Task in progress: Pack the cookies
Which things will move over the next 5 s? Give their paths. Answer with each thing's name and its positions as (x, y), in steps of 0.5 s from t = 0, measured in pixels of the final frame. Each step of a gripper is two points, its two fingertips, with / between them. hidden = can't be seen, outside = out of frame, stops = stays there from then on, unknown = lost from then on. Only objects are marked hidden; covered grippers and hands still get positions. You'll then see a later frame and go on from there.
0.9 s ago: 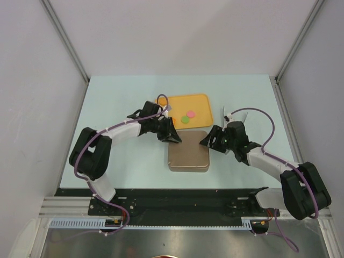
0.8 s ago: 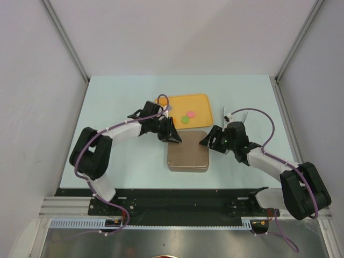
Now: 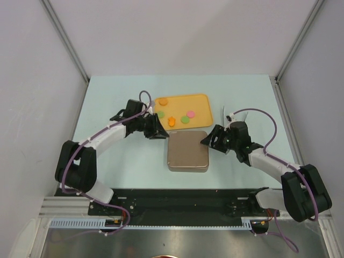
robot's left gripper: (167, 137)/(169, 136) (164, 145)/(166, 144) (166, 147)/(167, 147) (167, 148)/(168, 147) (168, 147)/(169, 146) (170, 144)/(171, 144) (165, 140)/(166, 139) (160, 151)/(161, 151) (169, 157)/(169, 157) (169, 153)/(169, 153) (169, 152)/(169, 152)

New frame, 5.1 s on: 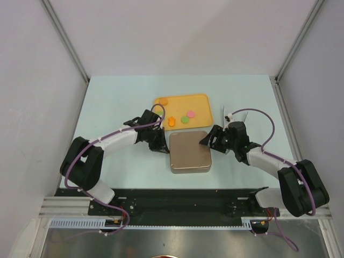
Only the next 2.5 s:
robot's left gripper: (169, 152)/(169, 152) (163, 145)/(164, 145) (162, 142)/(163, 142) (163, 142)/(164, 142) (162, 141)/(166, 140) (148, 135)/(163, 133)
robot's right gripper: (200, 142)/(209, 146) (205, 139)/(214, 143) (199, 142)/(201, 142) (194, 147)/(195, 147) (190, 135)/(201, 137) (207, 133)/(224, 132)

